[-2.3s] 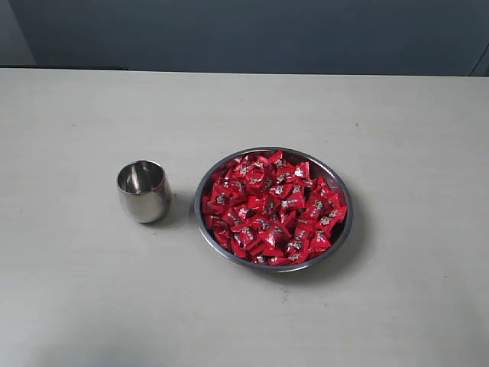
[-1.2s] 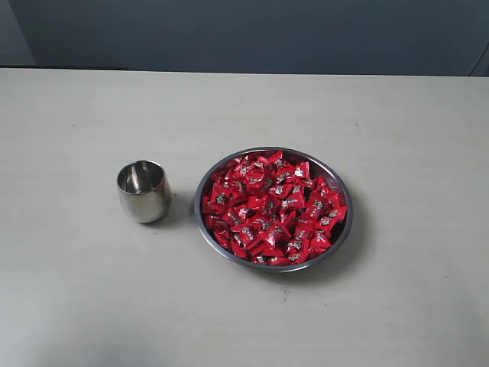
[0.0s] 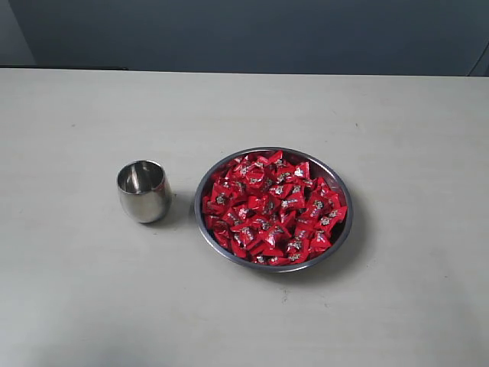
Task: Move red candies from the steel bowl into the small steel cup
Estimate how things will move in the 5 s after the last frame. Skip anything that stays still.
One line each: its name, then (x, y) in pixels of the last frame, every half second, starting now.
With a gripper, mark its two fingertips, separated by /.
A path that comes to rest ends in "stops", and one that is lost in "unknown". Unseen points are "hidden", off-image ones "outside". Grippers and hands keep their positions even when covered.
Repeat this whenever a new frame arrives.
robot's right gripper: outside outside outside outside outside (441, 55)/(441, 55) (358, 123)/(358, 123) (315, 175)/(315, 175) (307, 193)/(328, 190) (306, 195)/(326, 191) (304, 199)/(323, 193)

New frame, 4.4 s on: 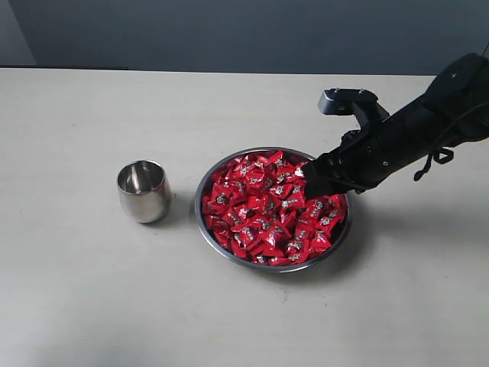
red wrapped candy: (316, 206) hidden hidden hidden (308, 219) (307, 208) (288, 125) (221, 123) (151, 132) (128, 165) (138, 183)
robot's right gripper: (303, 193)/(324, 191) (304, 191)/(323, 185) (299, 213)/(317, 205) (305, 225)/(323, 215) (312, 222)/(314, 222) (312, 211)/(313, 211) (299, 124)/(299, 124) (227, 97)/(228, 97) (157, 128)/(157, 128) (132, 161)/(132, 161) (130, 162)/(150, 155)

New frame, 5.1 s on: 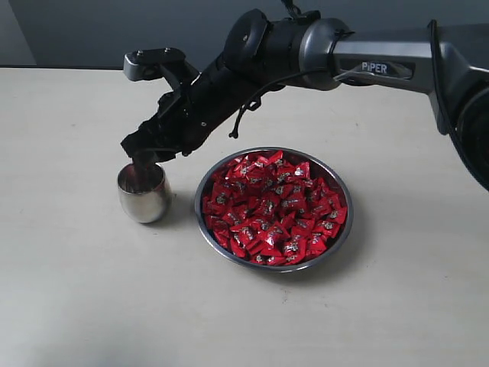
robot's right gripper: (130, 164)/(151, 156) (133, 127)/(133, 127) (219, 80)/(219, 80) (302, 147)/(303, 147) (291, 157)/(291, 156) (266, 156)/(272, 155) (253, 172)/(269, 168) (250, 169)/(264, 163) (257, 180)/(270, 173) (251, 195)/(264, 186) (257, 189)/(263, 184)

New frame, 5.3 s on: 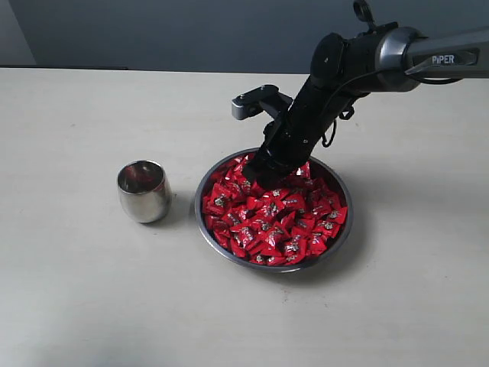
red wrapped candy: (256, 186) (250, 172) (245, 157) (239, 142) (196, 150) (150, 160) (129, 167) (130, 170) (128, 171) (137, 183) hidden
robot's right gripper: (260, 186)/(260, 186) (266, 155)/(266, 155) (242, 107)/(243, 107) (248, 137)/(248, 137) (190, 124)/(190, 124) (136, 150)/(136, 150) (130, 161)/(130, 161) (130, 161)/(131, 161) (129, 164)/(131, 163) (121, 166)/(139, 161) (163, 128)/(164, 128)

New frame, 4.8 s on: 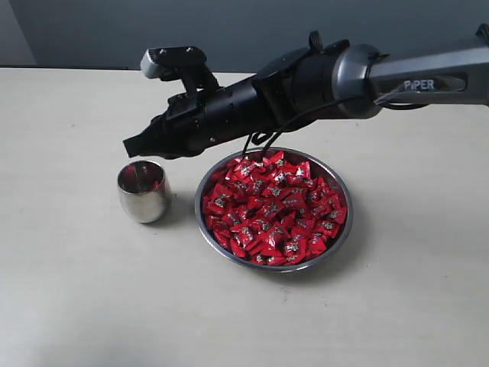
robot's right gripper: (133, 146)/(133, 146) (243, 108)/(244, 108) (298, 135)/(298, 135) (284, 164)/(285, 164) (271, 213)/(285, 212) (273, 223)/(287, 224) (267, 230)/(281, 232) (254, 229)/(259, 227) (274, 222)/(274, 222) (269, 231)/(270, 231) (253, 245)/(273, 224)

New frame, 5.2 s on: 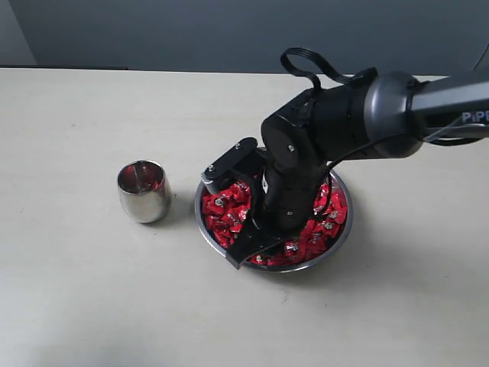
red wrapped candy: hidden hidden hidden hidden hidden hidden hidden hidden hidden (228, 133) (183, 124)
robot's right gripper: (257, 258)/(277, 237) (261, 252)/(281, 233) (256, 250)/(277, 230) (257, 252)/(276, 233) (257, 254)/(276, 235) (263, 249)/(271, 241) (264, 244)/(271, 236) (269, 224)/(277, 216) (286, 154)/(296, 150) (215, 133)/(223, 131) (149, 141)/(157, 137)

